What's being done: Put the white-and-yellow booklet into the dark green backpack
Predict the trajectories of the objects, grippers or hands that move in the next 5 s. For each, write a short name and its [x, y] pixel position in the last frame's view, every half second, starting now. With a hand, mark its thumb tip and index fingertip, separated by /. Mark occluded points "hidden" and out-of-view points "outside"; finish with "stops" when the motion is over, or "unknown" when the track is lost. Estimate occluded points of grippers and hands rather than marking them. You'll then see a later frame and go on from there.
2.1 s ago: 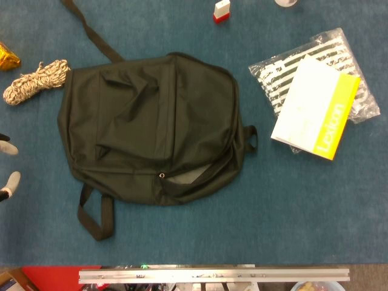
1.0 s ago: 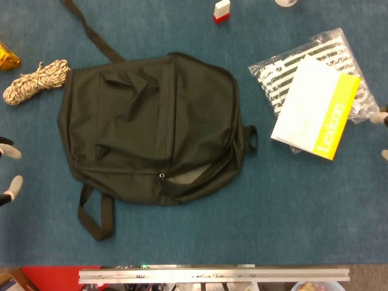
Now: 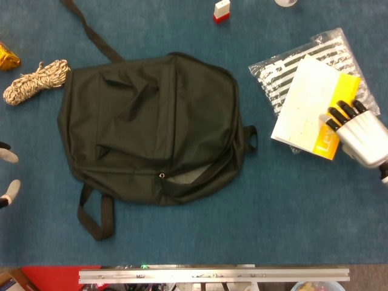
white-and-yellow booklet: [317, 107] [313, 104] [305, 90] [310, 83] [331, 79] [349, 71] [363, 61] [366, 57] [363, 57] [365, 55] [370, 54]
left robot hand: [18, 181]/[18, 161] [16, 182]/[15, 161] [16, 181]/[16, 160] [14, 180]/[14, 159] [32, 173]/[36, 150] [76, 169]/[90, 139] [127, 170]/[152, 131] [159, 167]/[186, 120] [181, 167]/[205, 117] [200, 166]/[220, 114] [207, 169]/[226, 115]
right robot hand: [343, 147]/[321, 117] [327, 135]/[306, 115] [315, 121]/[302, 103] [307, 110]/[300, 93] [330, 93]/[326, 77] [357, 79]/[353, 61] [374, 69]/[370, 47] [377, 65]/[373, 42] [375, 64]/[371, 41] [378, 62]/[374, 39] [384, 62]/[380, 38]

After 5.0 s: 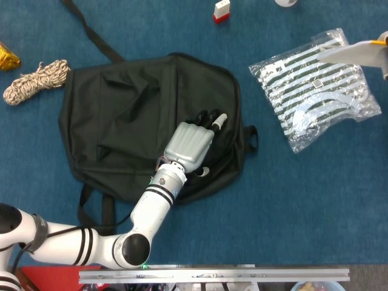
white-and-yellow booklet: [370, 54] [373, 54] [372, 56] [343, 65] [300, 77] [257, 89] [221, 96] [213, 103] [213, 108] [209, 111] [200, 110]
dark green backpack: [155, 129] [155, 129] [155, 126] [160, 123] [171, 120] stops
left robot hand: [207, 169]/[226, 115] [201, 154]/[219, 99] [193, 130]/[198, 113] [189, 123]/[186, 115] [191, 117]/[185, 112] [184, 113]/[176, 109] [177, 113]/[168, 108] [172, 111]/[162, 107] [171, 110]/[161, 106] [168, 109]/[158, 106] [166, 109]/[156, 105]
right robot hand: [384, 62]/[380, 38] [386, 62]/[383, 39] [387, 65]/[384, 41] [358, 71]/[352, 52] [304, 84]/[295, 67] [251, 99]/[244, 87] [205, 109]/[195, 97] [204, 119]/[196, 109] [206, 123]/[197, 113] [211, 123]/[202, 110] [215, 120]/[205, 105]

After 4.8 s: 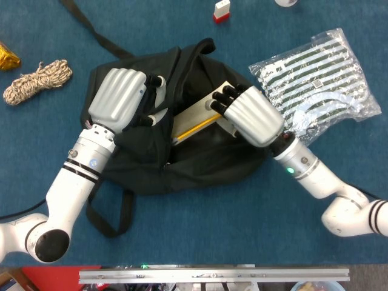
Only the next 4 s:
white-and-yellow booklet: [203, 113] [196, 106] [185, 107] [183, 115] [191, 128] [195, 136] [196, 142] stops
dark green backpack: [173, 119] [171, 119] [167, 120] [166, 121] [166, 121] [167, 125] [167, 128] stops
left robot hand: [167, 109]/[157, 105] [164, 109]/[155, 105] [162, 109]/[153, 105] [160, 110]/[152, 105] [161, 110]/[152, 106] [164, 123]/[158, 117] [185, 153]/[193, 108] [146, 133]/[161, 84] [58, 140]/[61, 100]
right robot hand: [218, 120]/[207, 105] [210, 121]/[201, 105] [195, 128]/[186, 112] [195, 133]/[179, 110] [217, 130]/[190, 96] [272, 116]/[249, 75] [336, 95]/[329, 43] [373, 93]/[365, 49] outside

